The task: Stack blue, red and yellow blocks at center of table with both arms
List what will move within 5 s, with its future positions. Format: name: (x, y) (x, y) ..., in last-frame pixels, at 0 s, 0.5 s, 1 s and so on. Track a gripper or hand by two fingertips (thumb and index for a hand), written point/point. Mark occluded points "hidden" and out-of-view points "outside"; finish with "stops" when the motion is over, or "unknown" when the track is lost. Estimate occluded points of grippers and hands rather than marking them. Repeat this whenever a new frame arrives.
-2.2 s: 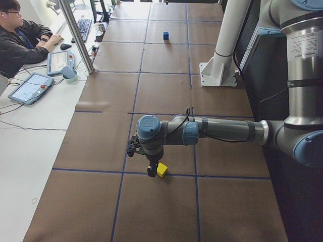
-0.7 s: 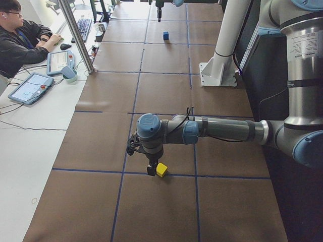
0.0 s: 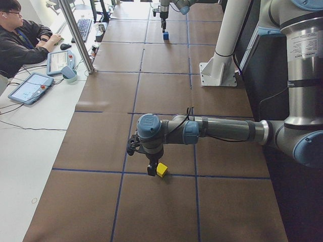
blue block: (166, 36) (166, 36) (166, 36) (164, 38) (159, 47) (153, 55) (154, 62) (155, 69) (155, 72) stops
robot's right gripper: (164, 34)/(163, 30) (166, 38)/(164, 33) (166, 39)/(165, 35) (165, 39)/(164, 36) (158, 44)/(157, 41) (153, 58)/(153, 55) (154, 71)/(154, 67) (155, 74)/(155, 70) (155, 75)/(155, 69) (144, 63)/(145, 57) (140, 42)/(140, 36)

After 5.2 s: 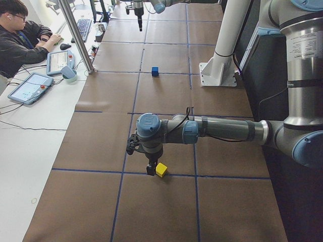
red block: hidden hidden (153, 137) (153, 137) (153, 137) (153, 137) (153, 137) (153, 137) (150, 126) (146, 109) (144, 94)
robot's left gripper: (154, 172)/(159, 155) (143, 163)/(150, 147) (133, 156)/(142, 141) (134, 144)/(146, 132) (143, 137)/(153, 126) (147, 139)/(157, 129) (149, 142)/(158, 132) (149, 143)/(157, 133) (150, 139)/(155, 133) (145, 123)/(149, 116) (143, 94)/(146, 88)
robot's right gripper: (142, 33)/(141, 28) (150, 17)/(148, 12) (161, 4)/outside (168, 0)/outside stops

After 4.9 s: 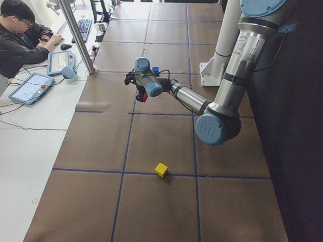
red block: (143, 97) (148, 85) (152, 74) (155, 66) (155, 66) (155, 66) (155, 66) hidden hidden hidden hidden
hand on the right: (58, 35)/(63, 37) (57, 35)/(62, 37) (57, 35)/(62, 37) (57, 35)/(62, 38) (58, 35)/(63, 38) (54, 33)/(60, 35) (50, 30)/(57, 32) (48, 29)/(54, 31) (46, 28)/(52, 29) stops
robot's left gripper: (141, 102)/(145, 96) (152, 76)/(154, 71) (155, 69)/(156, 64) (156, 70)/(156, 66) (156, 70)/(156, 66) (156, 70)/(156, 65) (156, 70)/(156, 65) (154, 69)/(155, 62) (149, 73)/(152, 65) (145, 102)/(152, 92) (152, 143)/(161, 131)

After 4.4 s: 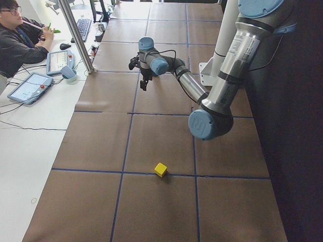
yellow block: (161, 170) (161, 170) (161, 170) (161, 170) (161, 170) (161, 170) (159, 162) (154, 135) (149, 108) (148, 79) (152, 69)
hand on the right: (44, 28)/(50, 28) (45, 29)/(50, 29) (45, 30)/(50, 30) (46, 32)/(51, 31) (48, 34)/(53, 34) stops
robot's left gripper: (145, 91)/(151, 81) (149, 132)/(158, 121) (158, 164)/(167, 152) (160, 173)/(168, 160) (157, 175)/(166, 162) (156, 176)/(164, 163) (157, 175)/(162, 166) (156, 167)/(160, 159) (145, 130)/(149, 123) (146, 83)/(147, 77) (153, 63)/(153, 59)

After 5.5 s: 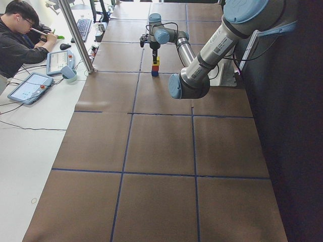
robot's left gripper: (155, 64)/(155, 59) (155, 63)/(155, 58) (155, 63)/(155, 59) (155, 64)/(155, 60) (154, 64)/(154, 58) (151, 61)/(151, 54) (145, 70)/(148, 62) (136, 100)/(143, 89) (135, 141)/(143, 127) (146, 168)/(151, 151) (148, 174)/(153, 157)

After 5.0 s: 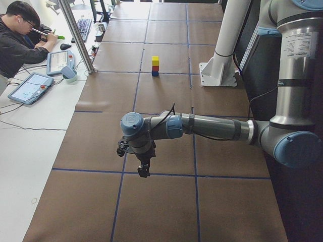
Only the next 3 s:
robot's left gripper: (148, 175)/(154, 158) (156, 183)/(161, 166) stops

